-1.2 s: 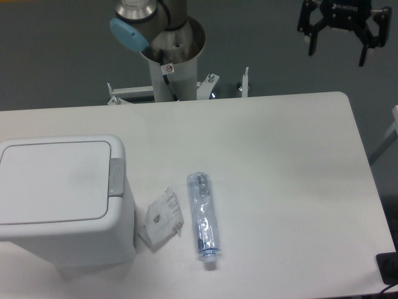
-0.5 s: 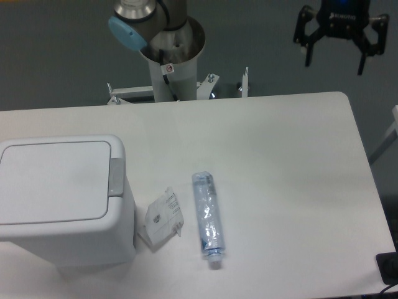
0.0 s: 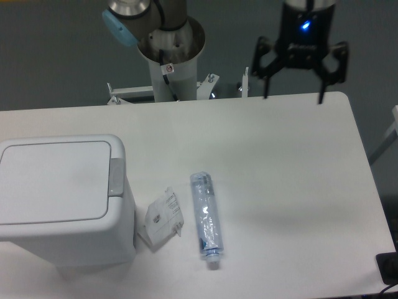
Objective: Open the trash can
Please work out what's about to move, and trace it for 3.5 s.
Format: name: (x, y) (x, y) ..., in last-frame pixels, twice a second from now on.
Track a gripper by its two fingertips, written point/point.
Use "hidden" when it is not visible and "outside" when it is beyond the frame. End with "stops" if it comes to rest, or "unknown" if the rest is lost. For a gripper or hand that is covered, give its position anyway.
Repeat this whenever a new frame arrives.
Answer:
white trash can lid: (53, 182) (53, 182) (53, 182) (53, 182) (53, 182) (32, 176) (4, 171) (4, 173)
gripper: (314, 102)/(264, 98) (217, 149)/(170, 143) (170, 185)/(122, 181) (167, 189)/(120, 184) (163, 190)/(117, 185) (164, 190)/(117, 185) (165, 191)/(118, 186) (221, 188)/(167, 186)

